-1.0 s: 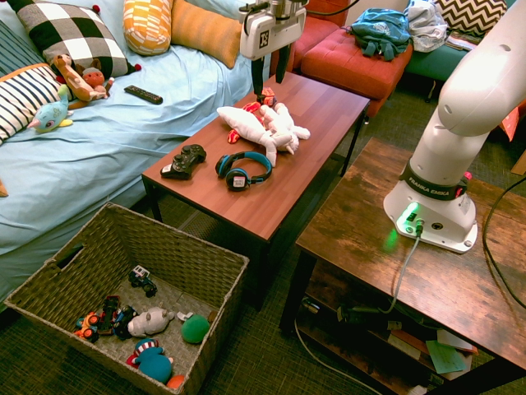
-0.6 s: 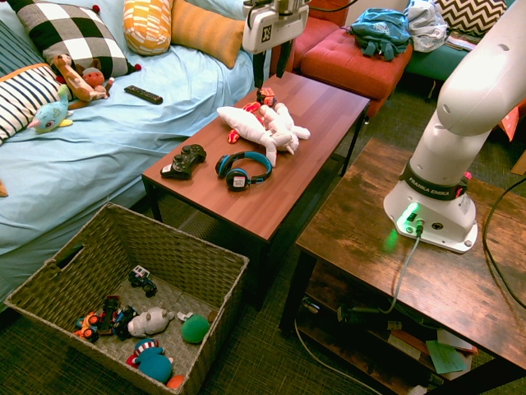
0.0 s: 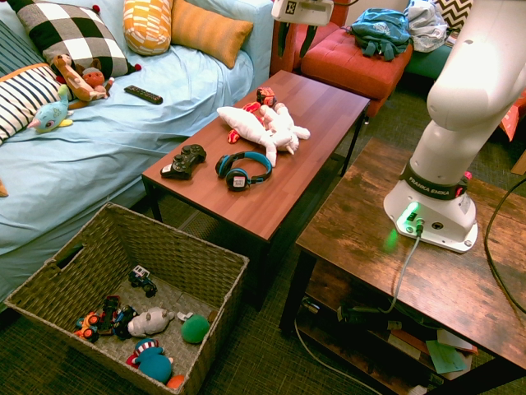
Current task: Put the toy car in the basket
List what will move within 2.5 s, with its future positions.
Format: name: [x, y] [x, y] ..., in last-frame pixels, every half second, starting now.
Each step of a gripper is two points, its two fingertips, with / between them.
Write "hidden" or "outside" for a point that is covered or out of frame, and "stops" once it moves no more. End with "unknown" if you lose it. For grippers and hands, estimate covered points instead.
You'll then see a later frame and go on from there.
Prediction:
robot gripper: [280, 56]/[302, 57] [268, 76]/[290, 76] [264, 87]/[284, 86] [264, 91]/[282, 90] [265, 96]/[279, 94] [265, 100]/[276, 98]

